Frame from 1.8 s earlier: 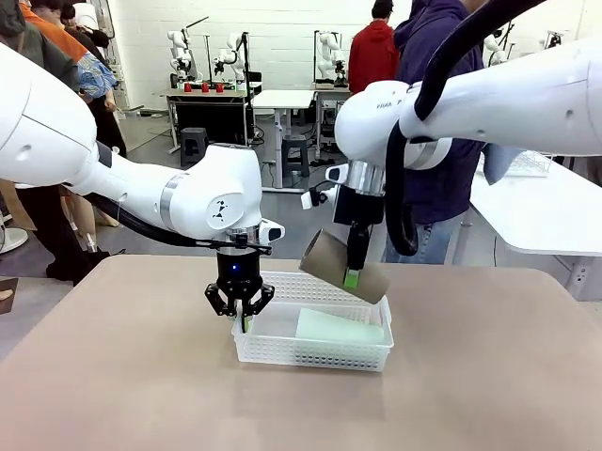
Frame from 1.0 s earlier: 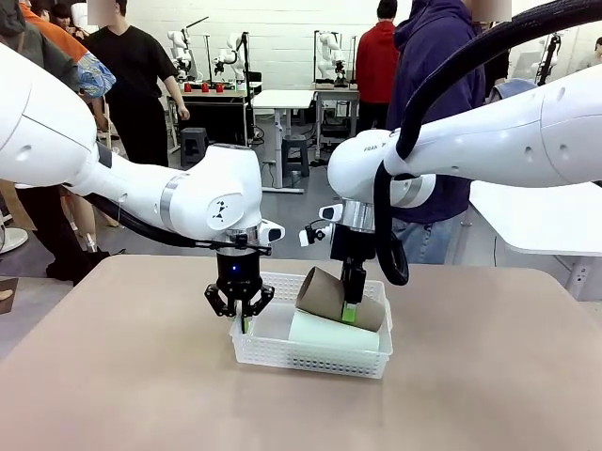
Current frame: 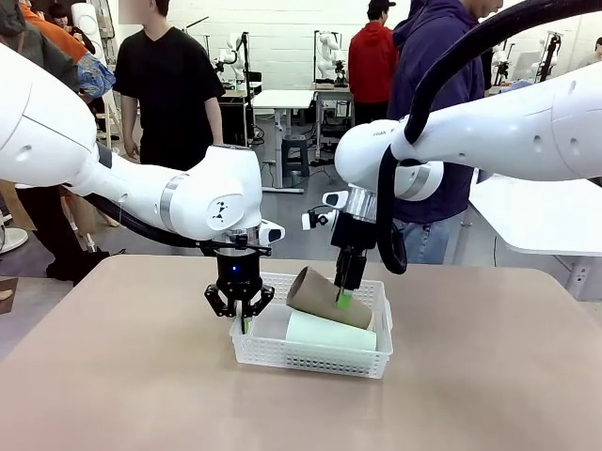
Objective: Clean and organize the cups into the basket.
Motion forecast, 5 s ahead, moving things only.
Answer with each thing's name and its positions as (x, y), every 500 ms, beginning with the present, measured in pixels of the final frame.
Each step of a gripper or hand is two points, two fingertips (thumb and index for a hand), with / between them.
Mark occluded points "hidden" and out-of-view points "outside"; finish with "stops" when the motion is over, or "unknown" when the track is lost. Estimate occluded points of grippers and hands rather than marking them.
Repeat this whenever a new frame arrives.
brown cup: hidden hidden hidden hidden hidden hidden (517, 193) (470, 287) (462, 312) stops
blue cloth: (510, 122) (509, 121) (509, 121) (508, 124) (508, 141) (508, 159) (507, 167) (513, 168) (511, 168) (505, 159) (486, 155)
hand on the left: outside outside outside (503, 94)/(514, 100) (517, 105)/(529, 111) (531, 116)/(544, 123) (533, 176)/(548, 187) (483, 254)/(485, 272) (484, 256)/(484, 269) (504, 168)/(510, 176) (499, 120)/(507, 128)
hand on the right: outside outside outside outside outside outside (514, 124)/(523, 130) (517, 127)/(525, 133) (515, 126)/(523, 132) (505, 116)/(513, 122) (485, 111)/(495, 116)
robot's right gripper: (339, 290)/(342, 304) (343, 283)/(345, 297) (398, 227)/(409, 243) (525, 234)/(559, 258) (535, 235)/(567, 261) (534, 238)/(567, 264) (534, 238)/(567, 264) (534, 238)/(567, 264) (534, 238)/(567, 264) (529, 245)/(558, 270) (506, 272)/(527, 297)

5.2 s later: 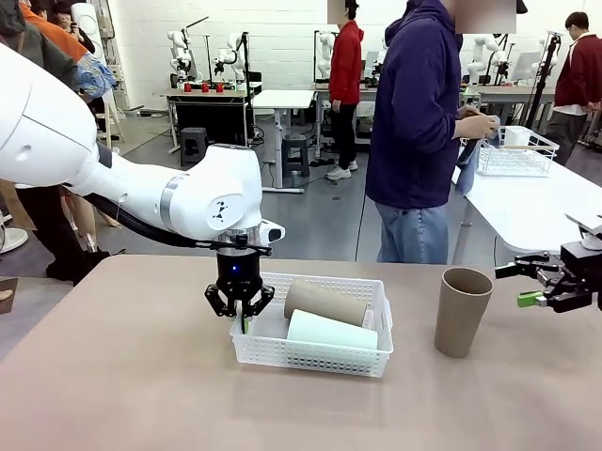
brown cup: (462, 312) (462, 312) (462, 312) (462, 312) (462, 312) (460, 311) (457, 310) (458, 305) (487, 252) (481, 213) (441, 203)
blue cloth: (475, 155) (477, 154) (488, 162) (496, 166) (496, 165) (512, 158) (541, 148) (533, 178) (521, 201) (526, 203) (532, 204)
hand on the left: (490, 119)/(498, 127) (489, 116)/(498, 124) (508, 117)/(516, 126) (515, 119)/(523, 128) (519, 125)/(526, 134) (540, 123)/(548, 131) (572, 113)/(582, 121) (547, 158)/(553, 169) outside outside outside
hand on the right: (475, 112)/(485, 116) (474, 110)/(483, 115) (483, 113)/(494, 119) (496, 114)/(508, 117) (504, 113)/(516, 117) (511, 108)/(520, 114) (519, 99)/(527, 106) outside outside outside outside
robot's right gripper: (497, 276)/(518, 301) (483, 288)/(502, 313) (480, 291)/(499, 315) (480, 291)/(499, 316) (475, 296)/(493, 322) (455, 300)/(473, 327) (437, 315)/(446, 328) (436, 308)/(451, 332) (464, 248)/(477, 270) (482, 218)/(492, 238) (478, 218)/(489, 239)

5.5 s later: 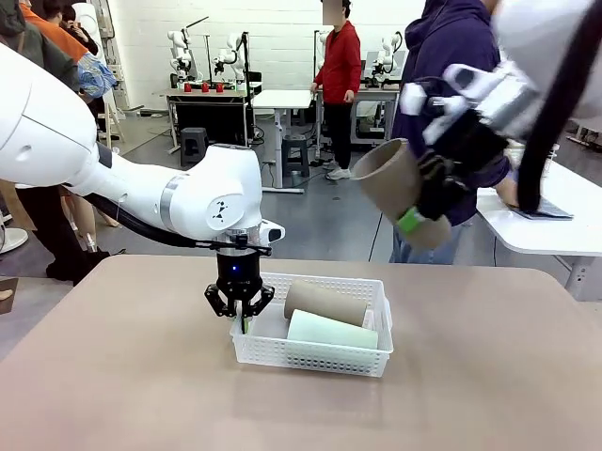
brown cup: (401, 193) (367, 250) (344, 261) (340, 275) (338, 287) (342, 289) (345, 292) (343, 298) stops
hand on the left: (521, 197)/(523, 207) (550, 192)/(563, 197) (550, 204)/(563, 211) (482, 231)/(494, 238) (437, 247)/(447, 253) (440, 238)/(451, 242) (433, 242)/(444, 247) (450, 251)/(461, 256) (460, 259)/(470, 267) (461, 260)/(470, 266) (459, 257)/(467, 263)
robot's right gripper: (397, 208)/(398, 231) (375, 259)/(375, 272) (351, 270)/(351, 284) (339, 284)/(341, 305) (342, 290)/(344, 312) (346, 293)/(348, 314) (349, 294)/(351, 316) (348, 290)/(349, 315) (350, 266)/(352, 290) (459, 223)/(477, 256) (533, 266)/(552, 299)

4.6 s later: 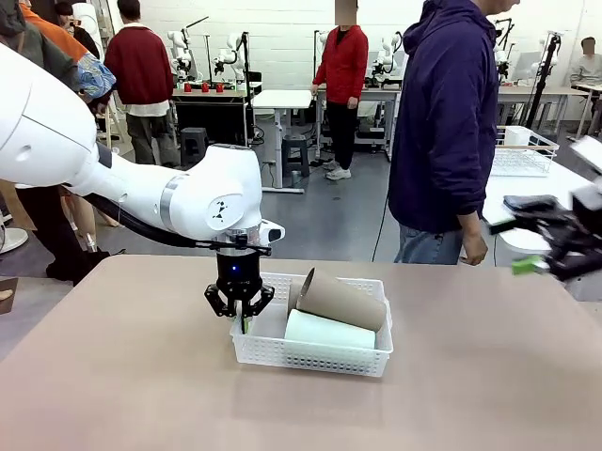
white plastic basket: (312, 326) (312, 326) (312, 326) (312, 326) (312, 326) (312, 326) (312, 326) (312, 326) (312, 326) (312, 326) (291, 324)
mint green cup: (329, 337) (329, 337) (329, 337) (329, 337) (329, 337) (329, 337) (329, 337) (329, 337) (329, 337) (329, 337) (309, 337)
brown cup: (325, 305) (325, 305) (325, 305) (325, 305) (325, 305) (325, 305) (325, 305) (325, 305) (325, 305) (325, 305) (306, 304)
brown cup: (341, 301) (341, 301) (341, 301) (341, 301) (341, 301) (341, 301) (341, 301) (341, 301) (341, 301) (341, 301) (321, 300)
robot's right gripper: (487, 232)/(508, 266) (531, 267)/(549, 298) (532, 266)/(549, 297) (532, 266)/(549, 297) (532, 266)/(549, 297) (540, 266)/(563, 291) outside outside outside stops

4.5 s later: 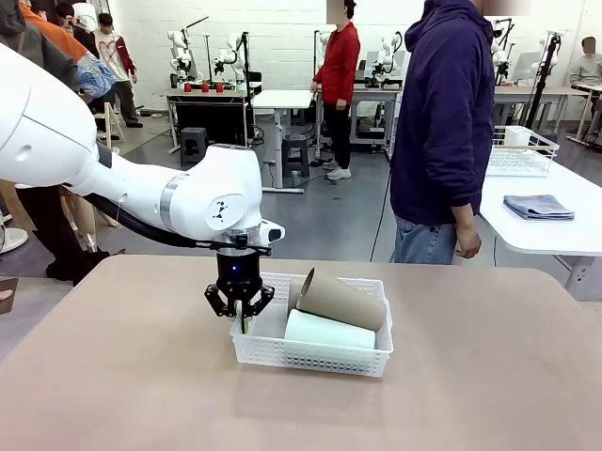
white plastic basket: (312, 326) (291, 324) (269, 323) (222, 326) (157, 331) (119, 335) (120, 332) stops
mint green cup: (329, 337) (309, 337) (288, 336) (240, 339) (172, 345) (132, 349) (132, 345) (129, 341) stops
brown cup: (325, 305) (306, 304) (288, 303) (245, 305) (187, 310) (151, 313) (153, 311) stops
brown cup: (341, 301) (321, 300) (301, 298) (254, 301) (190, 307) (151, 310) (152, 308) stops
robot's left gripper: (244, 331)/(241, 330) (244, 331)/(241, 330) (235, 331)/(232, 331) (130, 339)/(127, 338) (55, 349)/(52, 349) (52, 349)/(49, 349) (54, 344)/(51, 344) (63, 336)/(46, 334) (65, 335)/(42, 333) (73, 331)/(31, 327) (56, 300)/(9, 298)

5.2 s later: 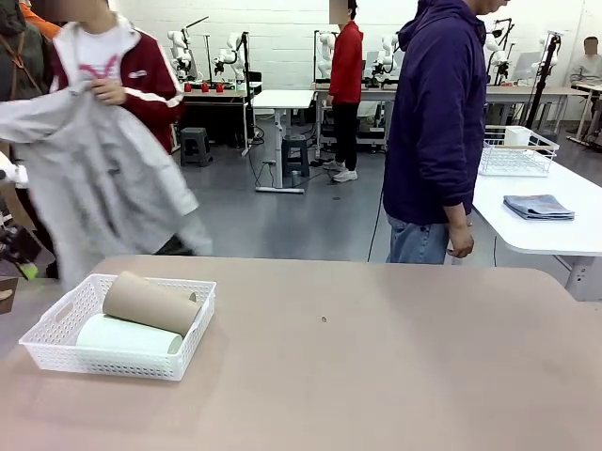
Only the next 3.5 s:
robot's left gripper: (34, 277)/outside (11, 271)/outside (23, 265)/outside outside outside outside stops

